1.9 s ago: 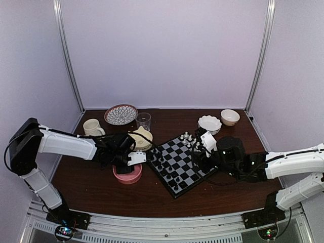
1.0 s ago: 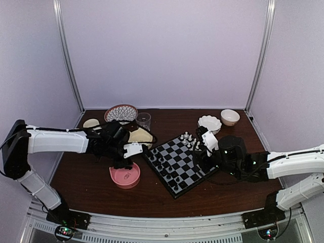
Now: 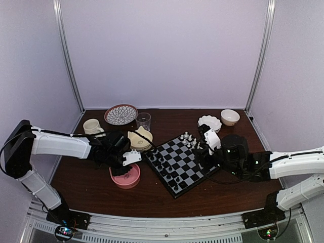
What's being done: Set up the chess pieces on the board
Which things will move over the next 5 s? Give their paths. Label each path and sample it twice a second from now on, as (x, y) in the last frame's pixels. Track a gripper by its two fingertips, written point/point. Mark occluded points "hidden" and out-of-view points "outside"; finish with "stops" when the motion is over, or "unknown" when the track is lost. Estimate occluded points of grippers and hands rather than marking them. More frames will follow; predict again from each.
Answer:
black chess piece: (127, 171) (127, 172) (127, 173) (128, 173) (130, 166) hidden (144, 167) hidden hidden hidden hidden
robot's left gripper: (128, 165)/(129, 170) (128, 165)/(129, 171) (129, 167)/(131, 173) (126, 170)/(129, 176) (127, 167)/(128, 170) (136, 160)/(136, 164) (140, 165)/(141, 169) (144, 169)/(144, 173) (144, 168)/(145, 172) (142, 157)/(145, 171) (126, 140)/(135, 152)
robot's right gripper: (192, 150)/(200, 145) (194, 148)/(202, 143) (194, 148)/(202, 142) (194, 147)/(203, 142) (193, 149)/(201, 143) (171, 154)/(177, 149) (153, 163)/(159, 162) (147, 171)/(152, 170) (146, 170)/(146, 170) (156, 166)/(157, 166) (168, 174)/(169, 173)

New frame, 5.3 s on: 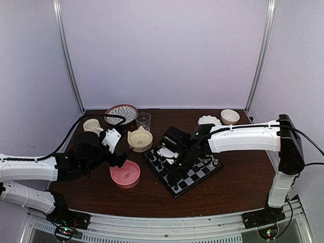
robot's left gripper: (117, 135)/(132, 149) (111, 132)/(129, 144) (109, 134)/(127, 147) (109, 134)/(127, 147) (110, 134)/(128, 147) (110, 135)/(128, 148) (110, 135)/(129, 147) (111, 136)/(130, 148) (103, 139)/(122, 149) (95, 138)/(114, 148) (91, 136)/(110, 144)
robot's right gripper: (171, 178)/(171, 178) (173, 180)/(173, 179) (172, 180)/(173, 179) (172, 181)/(173, 180) (172, 182)/(173, 180) (170, 183)/(173, 179) (166, 152)/(176, 142) (213, 124)/(234, 116) (237, 132)/(257, 130) (242, 133)/(261, 131) (239, 135)/(256, 134)

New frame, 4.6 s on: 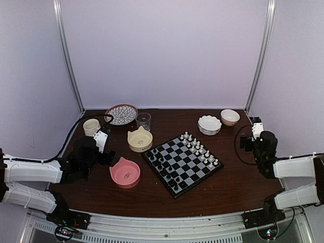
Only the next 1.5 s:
robot's left gripper: (95, 138)/(114, 148) (90, 136)/(109, 144) (73, 142)/(91, 145) (77, 140)/(93, 142)

